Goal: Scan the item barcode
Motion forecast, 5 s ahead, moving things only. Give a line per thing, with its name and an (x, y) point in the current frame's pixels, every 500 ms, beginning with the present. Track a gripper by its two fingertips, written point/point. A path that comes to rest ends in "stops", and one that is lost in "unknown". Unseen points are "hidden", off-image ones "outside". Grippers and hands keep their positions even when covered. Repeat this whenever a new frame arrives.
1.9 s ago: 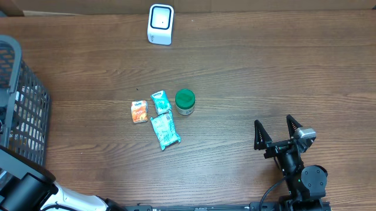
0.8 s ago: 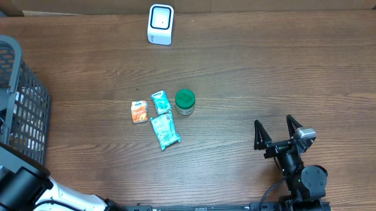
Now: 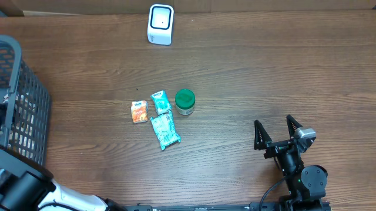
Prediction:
beige and brown snack pouch: (6, 119) (6, 118) (5, 114) (3, 108) (20, 73) (92, 56) (105, 90) (114, 122) (113, 126) stops
robot's left gripper: outside/(18, 113) (13, 120)/(32, 114) (23, 123)/(29, 121) (20, 118)/(20, 118) outside (103, 53)/(103, 53) (135, 92)/(135, 92) (107, 112)/(128, 107) (111, 97)/(137, 91) (95, 64)/(129, 62) (45, 80)/(80, 69)

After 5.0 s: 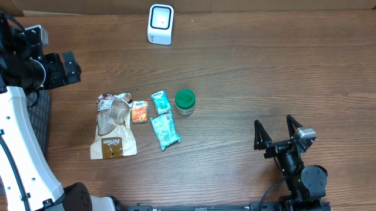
robot's right gripper: (257, 122)/(285, 117) (257, 122)/(285, 117) (257, 122)/(285, 117) (255, 123)/(282, 116) (252, 126)/(279, 116) (251, 110)/(280, 102) (242, 84)/(269, 85) (210, 75)/(233, 69) (187, 94)/(206, 74) (180, 103)/(196, 84) (177, 114)/(190, 95)

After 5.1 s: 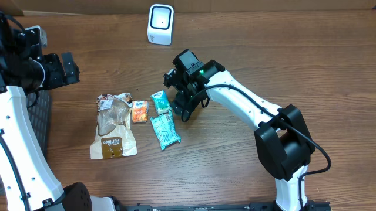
jar with green lid: hidden (186, 100) (195, 95) (196, 95) (197, 95) (199, 96) (199, 94) (193, 94) (209, 68) (218, 65) (220, 64)
robot's right gripper: (177, 113)/(190, 95) (180, 103)/(194, 96) (188, 94)/(207, 96) (187, 101)/(208, 87) (188, 103)/(204, 85) (192, 99)/(207, 84) (194, 99)/(205, 89) (189, 94)/(200, 87) (211, 67)/(219, 67) (223, 68)/(230, 66) (213, 63)/(224, 62)

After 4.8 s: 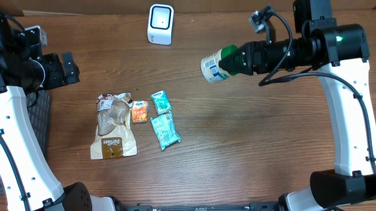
jar with green lid: (220, 64) hidden hidden (166, 4) (164, 7) (162, 10) (162, 17) (159, 9) (159, 3) hidden hidden
robot's right gripper: (222, 65)/(231, 64) (184, 28)/(201, 24) (169, 4)/outside (169, 21)/(173, 7) (167, 18)/(169, 4) (164, 24)/(165, 10) (165, 25)/(165, 11) (164, 21)/(163, 8) (162, 12)/outside (163, 14)/outside (218, 30)/(236, 22)

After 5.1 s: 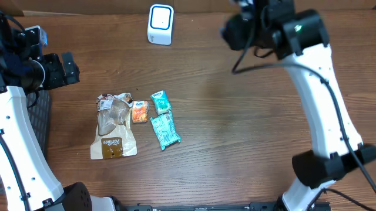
robot's right gripper: (234, 40)/(251, 35) (269, 80)/(284, 82) (271, 83)/(289, 86) (263, 74)/(290, 79) (212, 86)/(235, 84) (186, 123)/(198, 121) (163, 137)/(173, 134) (158, 141)/(169, 139) (184, 120)/(195, 120) (171, 132)/(184, 134) (172, 138)/(183, 140)

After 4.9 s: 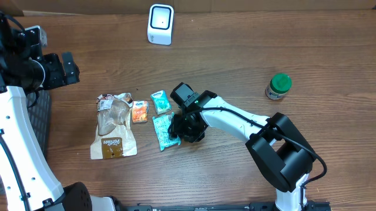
large teal wipes packet: (166, 131) (173, 133) (181, 122) (187, 114) (187, 114) (188, 113) (191, 112) (199, 111) (206, 111) hidden hidden
robot's right gripper: (172, 139)/(185, 141) (182, 138)/(182, 138) (189, 118)/(202, 105) (207, 106)/(222, 106) (197, 113)/(208, 117) (194, 116)/(194, 116) (200, 110)/(200, 110) (214, 108)/(214, 108) (221, 112)/(221, 112) (222, 69)/(222, 69) (210, 1)/(210, 1)

